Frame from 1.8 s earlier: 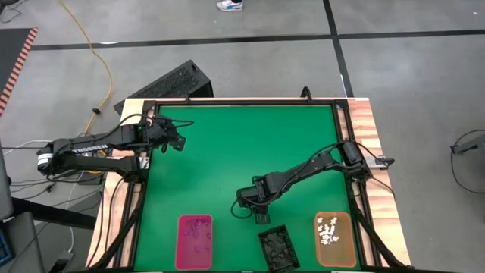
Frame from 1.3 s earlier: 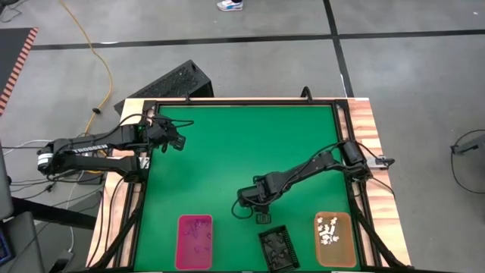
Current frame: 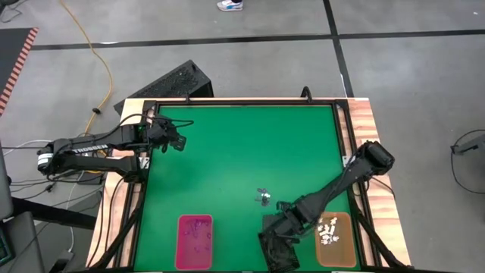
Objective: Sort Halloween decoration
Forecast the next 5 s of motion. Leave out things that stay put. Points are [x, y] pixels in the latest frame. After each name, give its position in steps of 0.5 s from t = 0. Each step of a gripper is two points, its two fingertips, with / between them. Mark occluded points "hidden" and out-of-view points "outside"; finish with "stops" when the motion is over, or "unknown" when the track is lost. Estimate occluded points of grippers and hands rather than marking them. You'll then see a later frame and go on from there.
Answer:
robot's right gripper: [276, 242]/[276, 231] [257, 202]/[265, 197] [261, 204]/[269, 199] [261, 202]/[269, 197] [261, 201]/[267, 196] [262, 201]/[268, 197] [266, 201]/[268, 199] [267, 202]/[269, 200] [272, 205]/[279, 198] [270, 203]/[276, 197] [272, 202]/[275, 199]

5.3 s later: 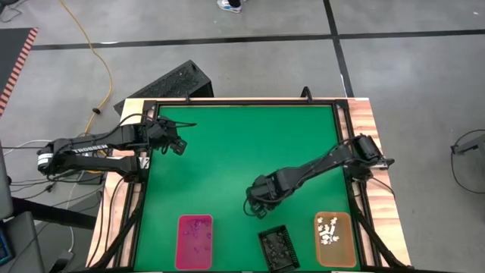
robot's right gripper: [269, 205]/[271, 203] [259, 211]/[261, 209] [251, 194]/[257, 186] [251, 192]/[256, 185] [254, 190]/[255, 188] [233, 190]/[234, 187] [205, 177]/[208, 168] [206, 183]/[208, 175] [211, 186]/[212, 182] [222, 197]/[223, 192] [262, 245]/[265, 239]

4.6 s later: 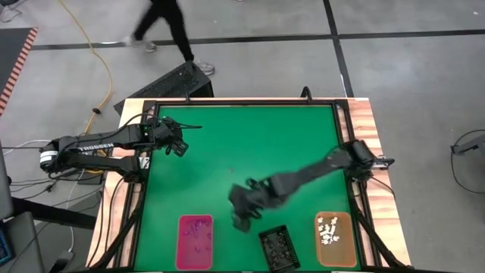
purple decoration: hidden [263, 204] [263, 204] hidden hidden hidden hidden hidden hidden [200, 226] [200, 226]
robot's left gripper: [173, 131]/[181, 138] [174, 131]/[182, 137] [176, 134]/[184, 141] [178, 140]/[186, 146] [178, 138]/[185, 144] [177, 137]/[185, 143] [177, 137]/[185, 143] [177, 137]/[185, 144] stops
robot's right gripper: [232, 211]/[234, 205] [270, 247]/[273, 241] [269, 237]/[276, 226] [262, 209]/[270, 201] [262, 206]/[269, 199] [261, 204]/[264, 201] [254, 206]/[255, 206] [226, 214]/[226, 214] [207, 220]/[207, 219] [202, 225]/[203, 218] [222, 179]/[226, 174]

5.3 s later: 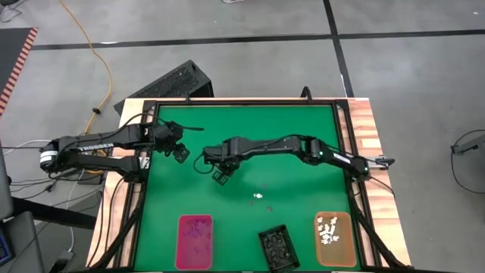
robot's right gripper: [229, 170]/[233, 165] [231, 172]/[235, 167] [233, 173]/[233, 172] [226, 180]/[226, 179] [209, 208]/[209, 208] [205, 222]/[205, 221] [207, 232]/[206, 225] [249, 206]/[250, 198] [261, 189]/[267, 185] [263, 187]/[269, 183] [268, 187]/[268, 187]

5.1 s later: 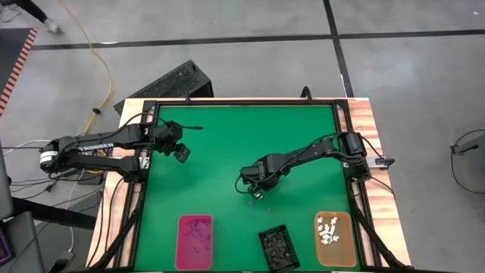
purple decoration: hidden hidden hidden hidden [195, 233] [199, 239] [203, 244] stops
purple decoration: [251, 203] [251, 203] [251, 203] [251, 203] hidden hidden hidden hidden hidden hidden [202, 217]
robot's right gripper: [268, 187]/[268, 187] [240, 186]/[240, 186] [214, 197]/[214, 197] [202, 206]/[202, 206] [194, 232]/[193, 229] [236, 213]/[236, 206] [248, 207]/[252, 201] [251, 206]/[256, 201] [254, 204]/[254, 203] [231, 204]/[231, 204] [203, 215]/[203, 215]

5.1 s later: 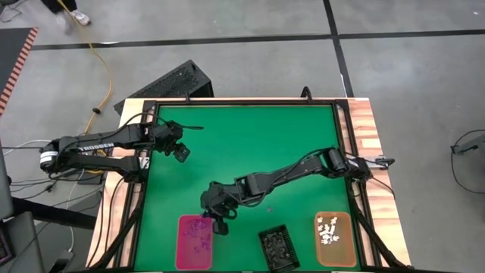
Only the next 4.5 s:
purple decoration: [202, 217] [204, 227] [205, 232] stops
purple decoration: [269, 209] [269, 209] hidden hidden hidden hidden hidden hidden hidden [201, 223]
robot's right gripper: [204, 218]/[204, 218] [204, 231]/[204, 228] [222, 223]/[224, 217] [275, 208]/[279, 200] [271, 208]/[276, 202] [268, 210]/[273, 205] [269, 214]/[272, 211] [264, 211]/[264, 211] [230, 207]/[230, 207] [206, 217]/[206, 217]

